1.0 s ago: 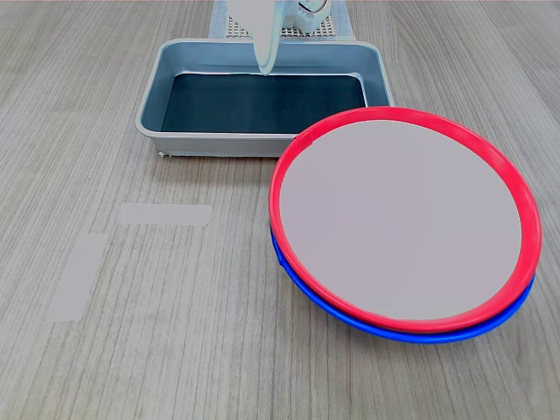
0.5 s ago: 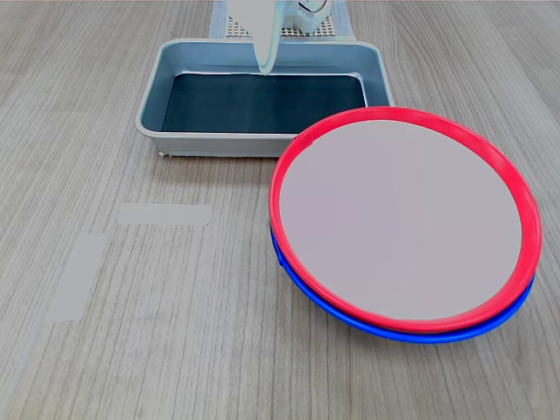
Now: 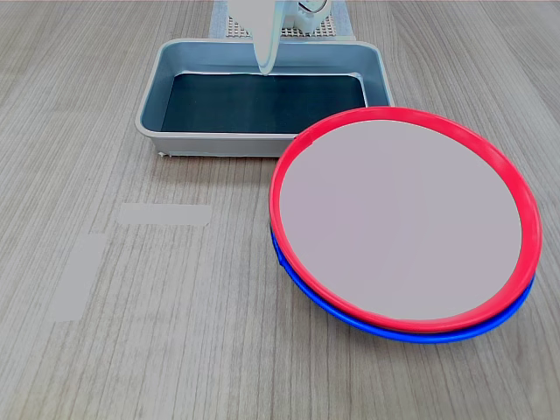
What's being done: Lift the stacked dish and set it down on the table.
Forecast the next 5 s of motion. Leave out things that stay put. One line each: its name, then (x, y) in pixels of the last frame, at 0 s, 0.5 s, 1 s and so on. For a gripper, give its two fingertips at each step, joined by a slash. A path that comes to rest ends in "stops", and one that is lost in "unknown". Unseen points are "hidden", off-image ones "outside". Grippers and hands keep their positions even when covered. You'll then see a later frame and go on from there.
red-rimmed white dish: (404, 220) (404, 220) (404, 220) (404, 220) (409, 220) (414, 219) (409, 135) (184, 162) (128, 223) (132, 237) (133, 234)
white robot gripper: (266, 73)/(263, 66) (279, 60)/(278, 53) (291, 46)/(293, 39) (347, 81)/(374, 76) (353, 124)/(387, 133) (361, 140)/(378, 138) (353, 63)/(363, 61) (216, 86)/(207, 86) (174, 143)/(161, 146) (179, 145)/(171, 150) (190, 109)/(186, 113)

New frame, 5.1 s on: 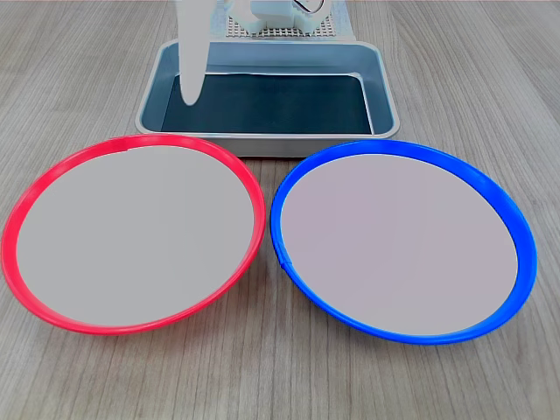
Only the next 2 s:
white robot gripper: (192, 102)/(189, 105) (257, 55)/(255, 49) (271, 67)/(270, 60) (269, 73)/(267, 66) (269, 74)/(267, 67)

